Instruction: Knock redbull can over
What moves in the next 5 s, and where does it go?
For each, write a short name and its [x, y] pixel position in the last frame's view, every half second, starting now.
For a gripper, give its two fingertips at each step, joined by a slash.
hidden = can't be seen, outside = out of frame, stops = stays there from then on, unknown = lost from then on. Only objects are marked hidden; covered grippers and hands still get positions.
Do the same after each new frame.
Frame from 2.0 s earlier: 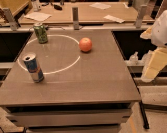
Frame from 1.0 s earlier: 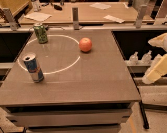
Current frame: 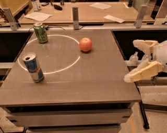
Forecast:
white robot gripper with yellow fingers: [134, 43]/[126, 79] [129, 41]/[118, 77] [125, 40]/[115, 76] [114, 44]/[101, 83] [99, 51]/[82, 93] [88, 54]/[69, 95] [79, 56]/[58, 94] [71, 56]/[49, 94] [63, 56]/[41, 95] [59, 55]/[38, 93] [55, 55]/[35, 90]

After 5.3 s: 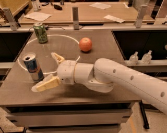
blue and silver Red Bull can: [33, 68] [33, 68] [33, 68] [32, 68] [32, 68] [33, 65] [38, 57] [43, 52] [44, 51] [44, 52] [43, 52]
white robot gripper with yellow fingers: [53, 54]/[33, 89] [45, 54]/[26, 89] [38, 54]/[20, 88] [34, 56]/[20, 83] [29, 58]/[20, 77] [29, 56]/[22, 70] [34, 49]/[27, 62] [38, 44]/[32, 58] [38, 44]/[34, 58] [37, 45]/[35, 59] [35, 46]/[34, 59]

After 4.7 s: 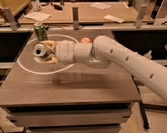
blue and silver Red Bull can: [44, 52] [42, 52] [43, 51] [45, 51] [51, 52] [54, 59] [56, 64] [56, 65] [56, 65] [56, 66] [57, 67]
white robot gripper with yellow fingers: [37, 45]/[35, 59] [34, 46]/[35, 59] [31, 45]/[38, 58] [33, 46]/[43, 57] [40, 51]/[50, 60] [44, 58]/[56, 66] [47, 63]/[59, 70] [47, 64]/[59, 71] [47, 65]/[60, 72] [47, 66]/[60, 73] [48, 67]/[61, 73]

